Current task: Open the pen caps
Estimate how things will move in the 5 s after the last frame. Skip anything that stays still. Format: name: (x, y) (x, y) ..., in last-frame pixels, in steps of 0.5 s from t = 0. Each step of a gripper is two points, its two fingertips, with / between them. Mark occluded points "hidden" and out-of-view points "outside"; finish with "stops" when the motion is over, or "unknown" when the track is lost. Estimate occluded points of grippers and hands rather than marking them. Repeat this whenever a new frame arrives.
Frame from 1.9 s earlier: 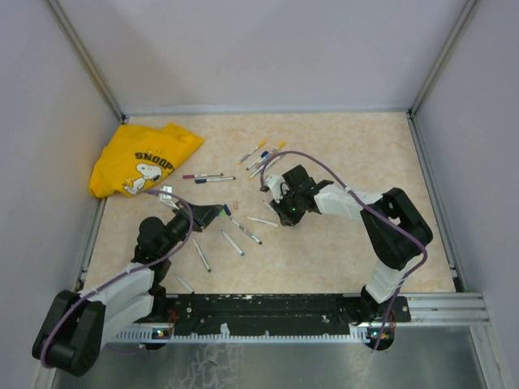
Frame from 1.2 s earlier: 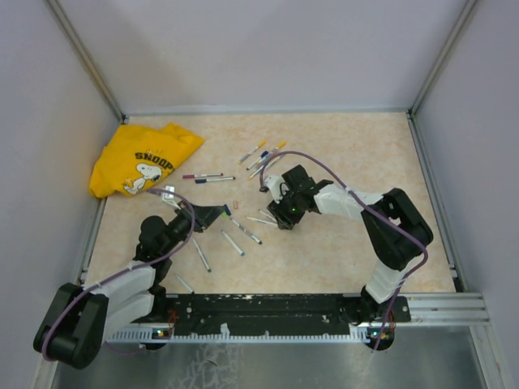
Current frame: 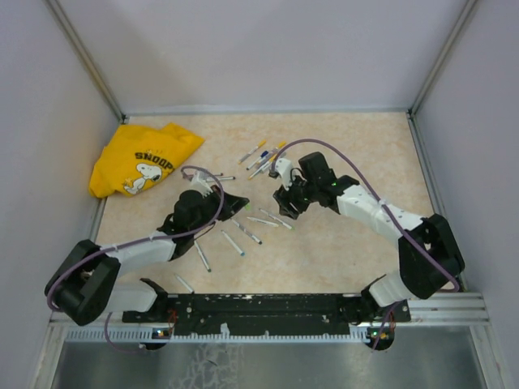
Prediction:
light green pen cap: (248, 207) (250, 205) (252, 203) (254, 201) (257, 200) (252, 202) (249, 204) (254, 202) stops
robot's left gripper: (246, 199)/(246, 199) (251, 195)/(251, 195) (252, 195)/(252, 195) (252, 195)/(252, 195) (256, 192)/(256, 192) (251, 197)/(252, 197) (246, 199)/(248, 198) (241, 196)/(250, 189) (230, 174)/(247, 163) (257, 158)/(276, 151) (277, 165)/(297, 163)

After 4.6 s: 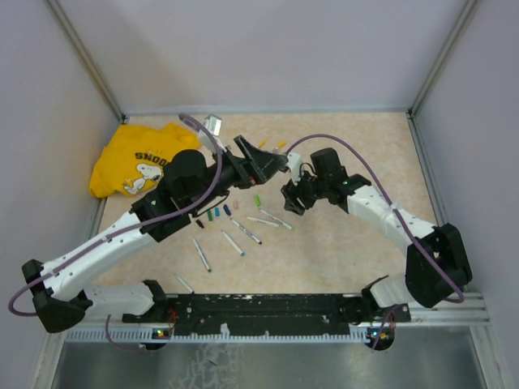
white pen with dark blue end: hidden hidden hidden (216, 180) (216, 180) (216, 180) (215, 180) (214, 182) (211, 186) (209, 189) (207, 190)
robot's left gripper: (266, 162)/(285, 157) (275, 164)/(297, 163) (216, 181)/(240, 181) (217, 181)/(234, 174) (221, 171)/(232, 163) (218, 181)/(232, 171) (216, 184)/(230, 175) (217, 184)/(227, 178) (209, 191)/(219, 185) (209, 190)/(211, 189) (206, 194)/(209, 192)

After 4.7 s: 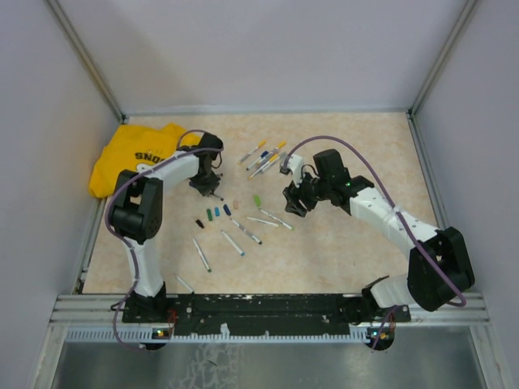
white pen with dark blue end: (208, 190) (206, 190) (205, 189) (204, 189) (204, 194) (207, 197) (214, 198) (221, 200) (226, 201) (230, 201) (234, 202)
dark blue pen cap: (194, 182) hidden hidden hidden hidden (200, 183) (207, 183) (214, 183) (219, 183) (223, 184) (227, 184)
robot's left gripper: (206, 194)/(211, 191) (207, 194)/(208, 193) (208, 194)/(208, 194) (205, 192)/(205, 192) (204, 195)/(204, 195) (208, 199)/(208, 199) (218, 200)/(218, 200) (225, 203)/(225, 203) (227, 204)/(227, 204) (232, 205)/(232, 205) (237, 206)/(237, 206)
robot's right gripper: (286, 209)/(294, 196) (286, 208)/(294, 196) (286, 208)/(294, 195) (286, 208)/(294, 195) (286, 208)/(294, 195) (283, 211)/(290, 198) (279, 214)/(285, 201) (277, 217)/(281, 204) (275, 218)/(278, 205) (273, 221)/(276, 208) (271, 223)/(273, 210)

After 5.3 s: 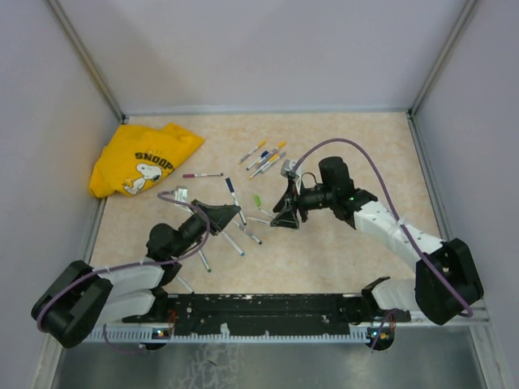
white pen with dark blue end: (237, 203) (241, 198) (253, 194) (260, 197) (263, 200) (265, 205) (265, 209) (266, 210) stops
dark blue pen cap: (230, 185) (234, 180) (246, 176) (253, 180) (255, 184) (255, 190) (255, 195) (254, 196) stops
robot's left gripper: (239, 206)/(239, 206) (243, 201)/(243, 201) (255, 197)/(255, 197) (266, 202)/(266, 202) (254, 207)/(262, 213) (232, 202)/(242, 219) (227, 204)/(240, 221) (225, 201)/(235, 217) (232, 200)/(238, 217) (241, 203)/(244, 216) (246, 193)/(248, 207)
robot's right gripper: (270, 223)/(272, 211) (268, 225)/(271, 213) (263, 225)/(268, 210) (262, 217)/(266, 211) (265, 217)/(266, 216) (270, 221)/(270, 219) (270, 224)/(271, 222) (271, 225)/(271, 224) (270, 227)/(270, 226) stops

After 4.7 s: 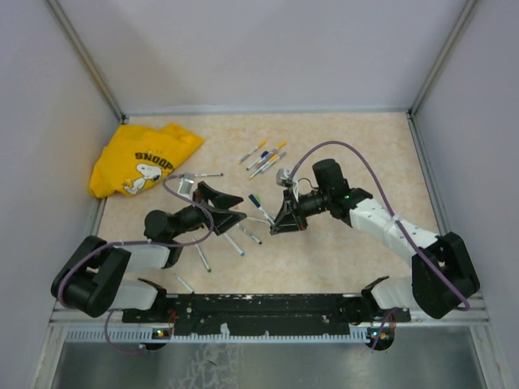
white pen with dark blue end: (266, 214) (266, 214) (267, 214) (267, 214) (268, 216) (269, 220) (268, 222) (274, 218) (285, 207) (288, 208) (289, 209)
dark blue pen cap: (254, 200) (254, 200) (255, 200) (255, 200) (256, 202) (258, 207) (229, 177) (213, 178) (216, 209) (216, 216) (217, 218)
robot's left gripper: (242, 198)/(245, 213) (247, 193)/(248, 206) (253, 195)/(254, 204) (258, 193)/(260, 195) (259, 195)/(260, 195) (262, 199)/(262, 200) (222, 160)/(222, 160) (209, 181)/(210, 182) (214, 201)/(214, 201) (216, 209)/(217, 209) (217, 211)/(217, 211)
robot's right gripper: (270, 230)/(270, 228) (270, 230)/(270, 229) (269, 228)/(269, 227) (269, 227)/(269, 226) (267, 232)/(269, 221) (264, 225)/(264, 221) (264, 228)/(264, 226) (273, 222)/(273, 221) (286, 211)/(287, 210) (290, 211)/(291, 210) (290, 213)/(291, 212)

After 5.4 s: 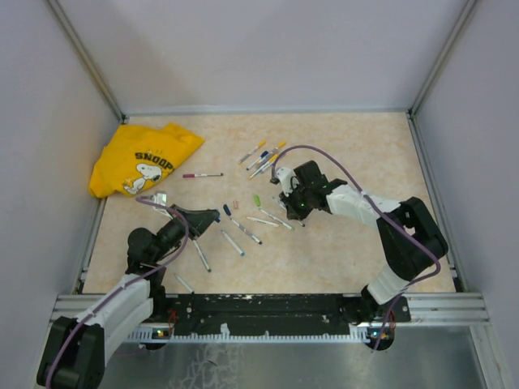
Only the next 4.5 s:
dark blue pen cap: (217, 219) (217, 219) (217, 220) (217, 221) (227, 221) (243, 216) (252, 203) (260, 190) (265, 192) (269, 195)
robot's left gripper: (217, 211)/(217, 211) (217, 211)/(217, 211) (217, 211)/(217, 212) (217, 212)/(218, 212) (229, 217)/(229, 217) (246, 210)/(246, 210) (253, 197)/(254, 197) (261, 185)/(262, 185) (264, 189)/(265, 189) (261, 194)/(266, 193)
robot's right gripper: (290, 215)/(291, 214) (289, 216)/(290, 215) (289, 218)/(291, 216) (289, 219)/(292, 216) (288, 218)/(292, 213) (287, 210)/(291, 205) (288, 207)/(293, 202) stops

